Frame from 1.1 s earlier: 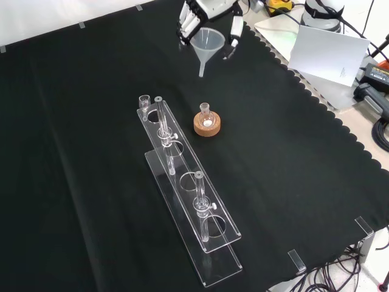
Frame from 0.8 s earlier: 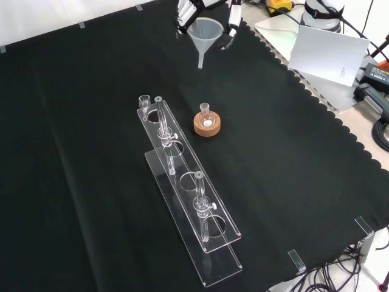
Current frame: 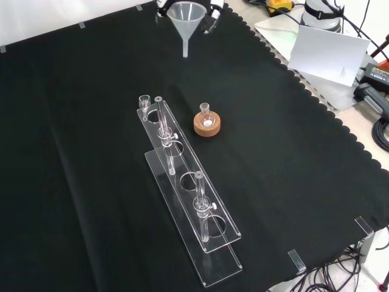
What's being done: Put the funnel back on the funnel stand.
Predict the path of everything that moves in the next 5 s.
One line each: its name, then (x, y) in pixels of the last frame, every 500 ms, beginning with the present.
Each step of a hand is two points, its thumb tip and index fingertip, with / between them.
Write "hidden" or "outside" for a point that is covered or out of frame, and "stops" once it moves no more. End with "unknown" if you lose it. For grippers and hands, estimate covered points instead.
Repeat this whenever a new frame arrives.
translucent plastic funnel: (186, 22) (164, 25) (162, 38) (165, 47) (162, 52) (161, 69) (155, 74) (155, 81) (155, 89) (156, 96) (151, 108)
white and black robot hand: (206, 32)/(158, 21) (185, 33)/(138, 27) (182, 46)/(136, 43) (186, 54)/(139, 52) (183, 60)/(137, 58) (183, 76)/(135, 75) (177, 83)/(130, 81) (175, 89)/(129, 87) (175, 97)/(130, 95) (175, 105)/(132, 103) (174, 105)/(119, 105)

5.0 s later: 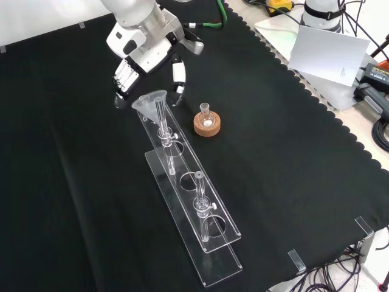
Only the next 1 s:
white and black robot hand: (174, 105)/(119, 105) (184, 100)/(119, 98) (186, 75)/(121, 66)

